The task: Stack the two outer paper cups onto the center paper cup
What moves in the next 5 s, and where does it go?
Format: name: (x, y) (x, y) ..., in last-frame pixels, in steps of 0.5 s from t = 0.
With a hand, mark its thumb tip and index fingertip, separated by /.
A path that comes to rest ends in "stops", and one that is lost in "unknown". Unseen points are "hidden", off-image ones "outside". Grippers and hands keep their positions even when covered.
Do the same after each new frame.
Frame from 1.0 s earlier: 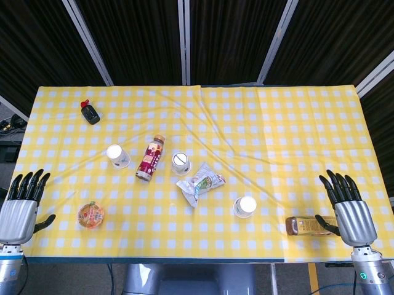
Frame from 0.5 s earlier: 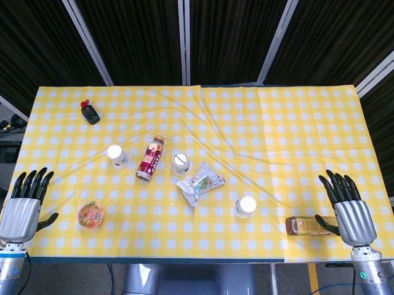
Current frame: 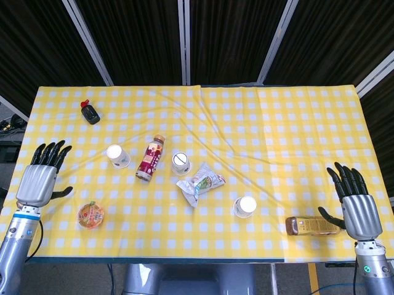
white paper cup: (118, 156) (118, 156) (118, 156) (119, 156) (129, 154) (153, 151) (170, 154) (178, 157) (180, 160) stops
left robot hand: (71, 188)/(71, 147) (94, 167)/(100, 135) (104, 162)/(111, 136) (111, 160)/(117, 140) (123, 158)/(130, 141) (145, 156)/(154, 138) (162, 159)/(171, 141) (170, 160)/(179, 144) (166, 170)/(182, 132) (117, 178)/(122, 135) (81, 194)/(78, 151)
right robot hand: (319, 208)/(328, 168) (326, 202)/(337, 163) (330, 199)/(343, 160) (331, 199)/(344, 159) (332, 198)/(347, 159) (336, 198)/(352, 158) (339, 197)/(357, 157) (337, 197)/(355, 157) (337, 198)/(354, 158) (332, 197)/(344, 159) (288, 208)/(284, 176)

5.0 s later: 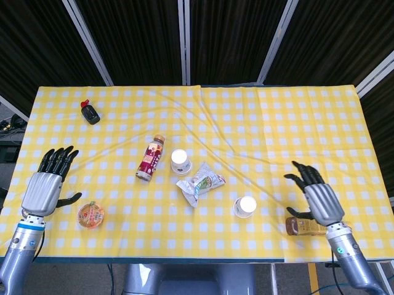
white paper cup: (245, 206) (245, 206) (245, 206) (245, 206) (243, 201) (231, 183) (210, 167) (195, 159) (187, 159) (181, 154) (180, 158)
left robot hand: (81, 194)/(78, 151) (76, 192)/(71, 148) (76, 192)/(71, 148) (75, 191)/(70, 147) (75, 191)/(69, 146) (73, 190)/(66, 146) (71, 188)/(63, 144) stops
right robot hand: (288, 208)/(284, 176) (252, 218)/(243, 191) (249, 216)/(241, 191) (248, 215)/(242, 195) (246, 210)/(241, 192) (235, 193)/(230, 173) (214, 178)/(209, 158) (198, 170)/(193, 151) (190, 168)/(184, 149) (185, 162)/(178, 144) (199, 164)/(189, 137)

